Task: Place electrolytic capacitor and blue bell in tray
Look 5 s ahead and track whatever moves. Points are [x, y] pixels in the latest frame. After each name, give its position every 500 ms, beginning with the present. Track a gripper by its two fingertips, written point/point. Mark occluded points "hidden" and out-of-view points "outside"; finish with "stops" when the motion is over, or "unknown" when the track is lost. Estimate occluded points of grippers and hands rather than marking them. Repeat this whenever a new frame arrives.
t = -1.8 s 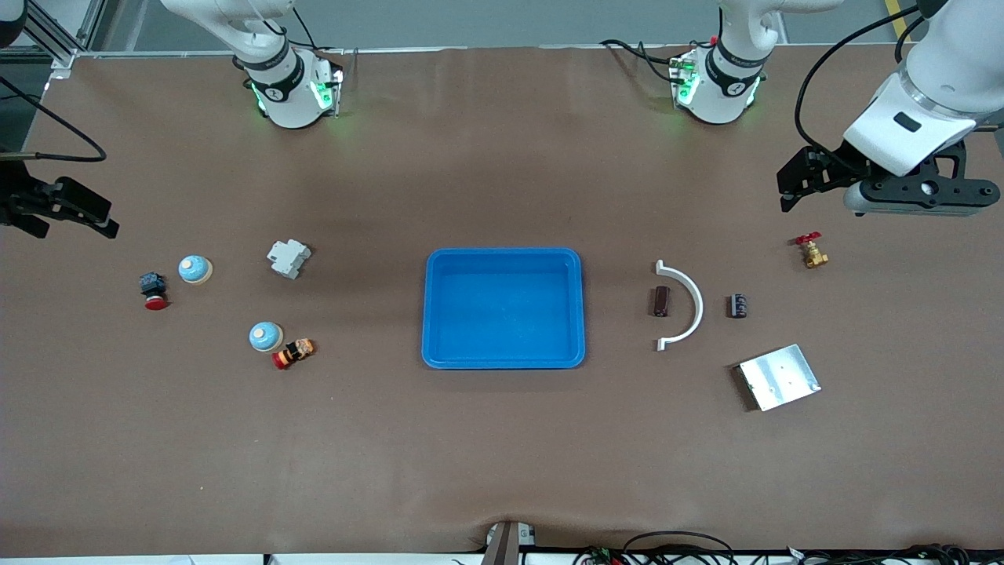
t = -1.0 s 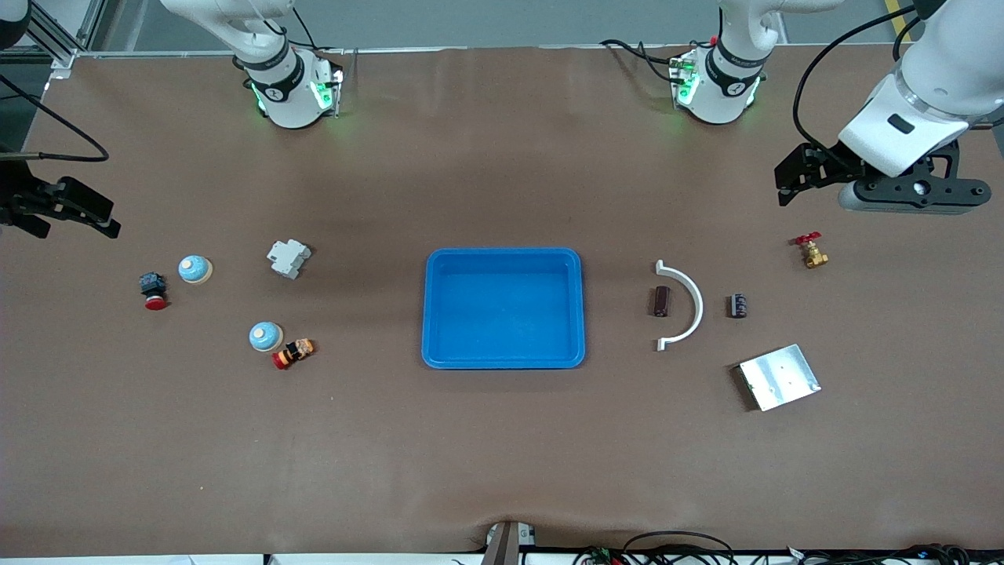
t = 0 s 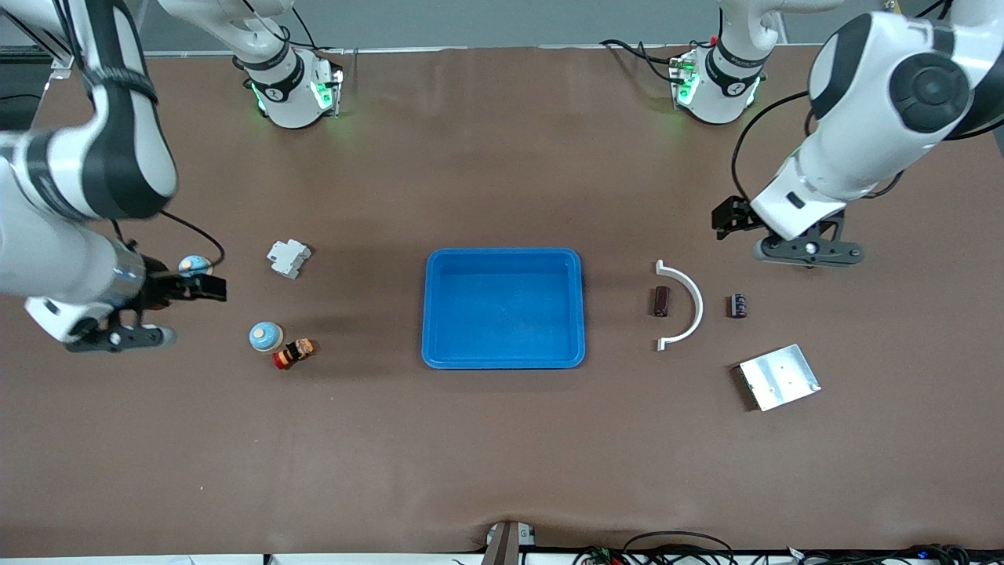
blue bell: [265, 336] [265, 336] [265, 336] [265, 336] [265, 336] [267, 335] [270, 334] [272, 333] [328, 316] [395, 297] [445, 287]
dark brown capacitor: [662, 301] [662, 301] [662, 301] [662, 301] [662, 301] [661, 301] [660, 301] [659, 301] [637, 295] [608, 288] [564, 284]
robot's left gripper: [720, 236]/[775, 241] [679, 254]/[727, 257] [650, 274]/[693, 278] [636, 288]/[677, 292] [633, 297]/[673, 300] [636, 302]/[675, 306] [650, 309]/[665, 309] [655, 312]/[667, 307] [641, 309]/[648, 298] [610, 299]/[610, 285] [566, 291]/[563, 278]
robot's right gripper: [170, 301]/[223, 297] [206, 331]/[252, 328] [218, 341]/[262, 338] [228, 339]/[270, 334] [238, 336]/[279, 332] [242, 336]/[282, 332] [248, 337]/[280, 334] [252, 337]/[280, 334] [296, 318]/[324, 316] [382, 294]/[411, 296] [429, 281]/[457, 284]

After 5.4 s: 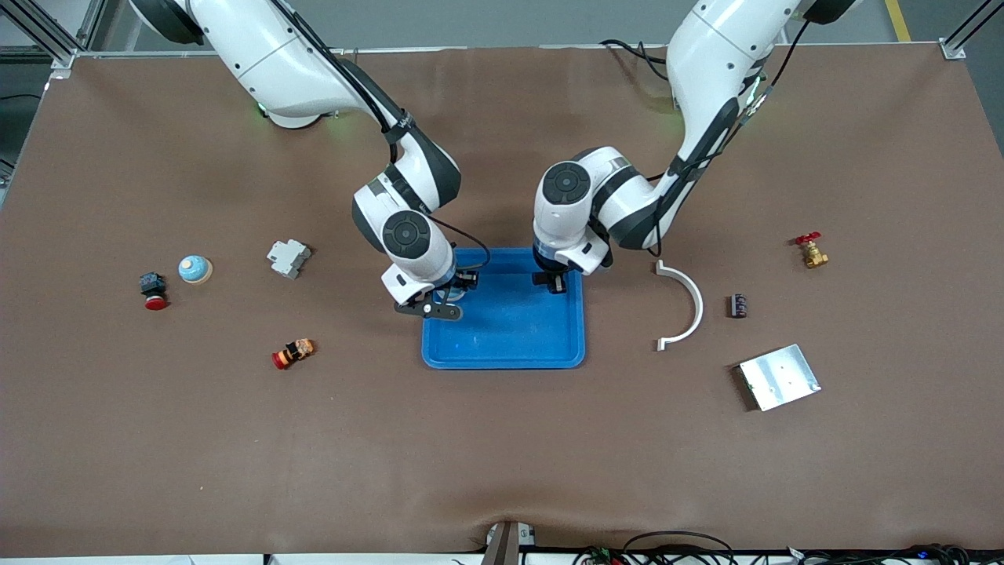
robot's left gripper: [550, 287]/[548, 274] [551, 293]/[549, 280] [547, 292]/[546, 277] [550, 305]/[546, 269] [567, 319]/[570, 280] [584, 313]/[606, 277] [611, 311]/[649, 286] [653, 321]/[700, 310] [712, 313]/[759, 312] [722, 299]/[767, 302] [722, 298]/[764, 303]
robot's right gripper: [438, 283]/[464, 286] [431, 281]/[469, 287] [391, 294]/[431, 304] [276, 306]/[320, 313] [178, 295]/[221, 297] [171, 284]/[212, 284] [151, 270]/[191, 269] [162, 265]/[202, 264] [168, 269]/[206, 269] [171, 268]/[209, 268] [181, 268]/[206, 268]

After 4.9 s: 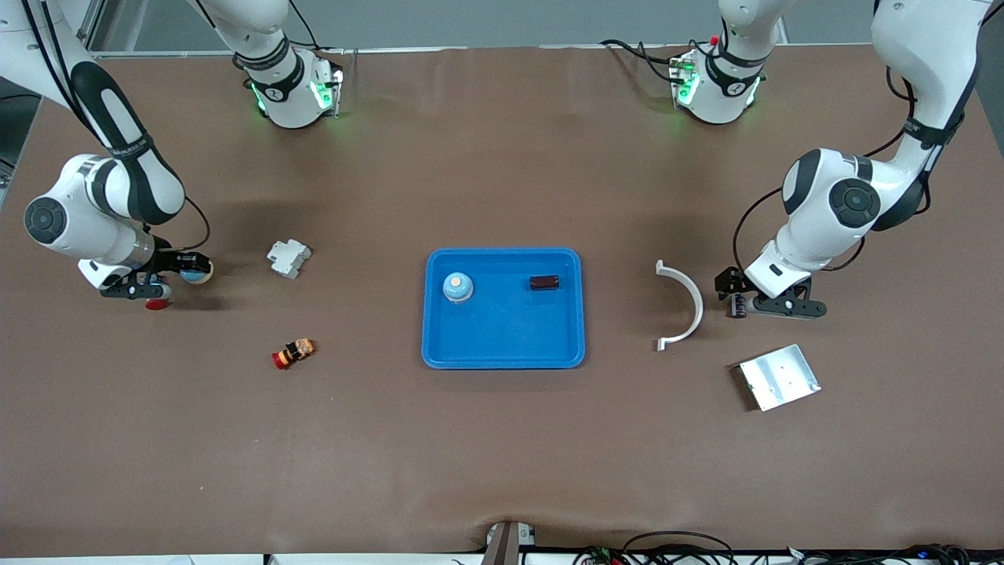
blue bell: [195, 268] [197, 271] [248, 284] [360, 289] [411, 297] [452, 305] [455, 314] [457, 319] stops
black electrolytic capacitor: [737, 306] [737, 306] [737, 306] [737, 306] [737, 306] [740, 306] [741, 307] [694, 309] [635, 311] [593, 320] [567, 323]
robot's left gripper: [722, 297]/[765, 302] [723, 302]/[763, 307] [722, 303]/[762, 307] [722, 302]/[760, 306] [730, 306]/[745, 307] [737, 310]/[751, 310] [740, 313]/[753, 305] [694, 316]/[703, 304] [626, 313]/[630, 298] [587, 326]/[588, 310] [563, 330]/[564, 315]
robot's right gripper: [181, 268]/[206, 268] [177, 268]/[203, 267] [221, 290]/[249, 286] [354, 285]/[384, 285] [429, 290]/[457, 294] [435, 300]/[463, 305] [438, 307]/[465, 313] [440, 312]/[467, 318] [438, 315]/[466, 322] [421, 324]/[461, 334] [346, 336]/[391, 345]

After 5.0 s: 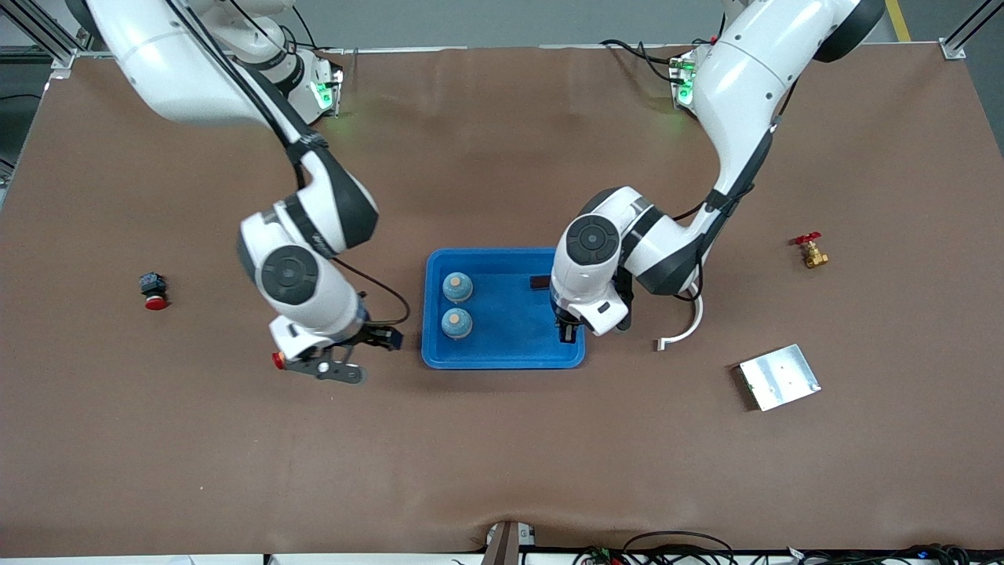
black electrolytic capacitor: [566, 323] [557, 324] [548, 325] [540, 326] stops
robot's left gripper: [563, 330]/[564, 315] [551, 333]/[552, 318] [540, 336]/[541, 322] [537, 335]/[538, 321] [536, 334]/[537, 320] [535, 342]/[538, 314] [544, 348]/[550, 307] [573, 345]/[596, 306] [618, 349]/[654, 317] [660, 340]/[715, 334] [685, 341]/[742, 338]
robot's right gripper: [345, 336]/[390, 345] [252, 328]/[301, 331] [160, 297]/[214, 295] [91, 268]/[148, 263] [74, 244]/[136, 238] [54, 228]/[117, 224] [49, 226]/[113, 223] [42, 225]/[106, 223] [52, 223]/[112, 225] [56, 222]/[117, 222] [48, 220]/[108, 222]

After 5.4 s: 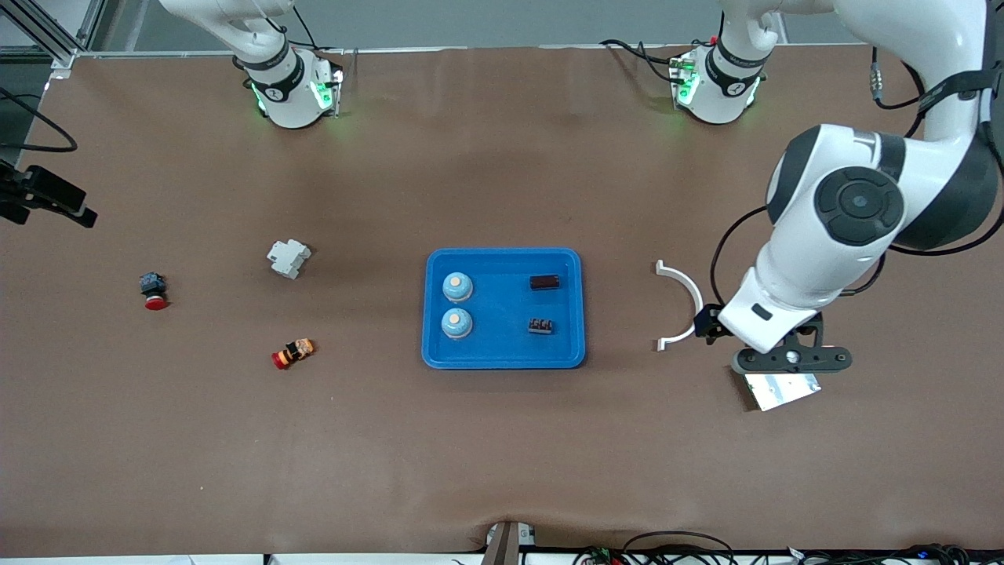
robot's left gripper: [711, 340]/[771, 338] [746, 331]/[808, 330] [807, 283]/[873, 281] [824, 224]/[889, 229] [813, 213]/[877, 219] [818, 220]/[883, 226] [829, 224]/[896, 228] [829, 229]/[896, 233] [830, 232]/[897, 237] [825, 232]/[892, 237] [821, 232]/[887, 237]

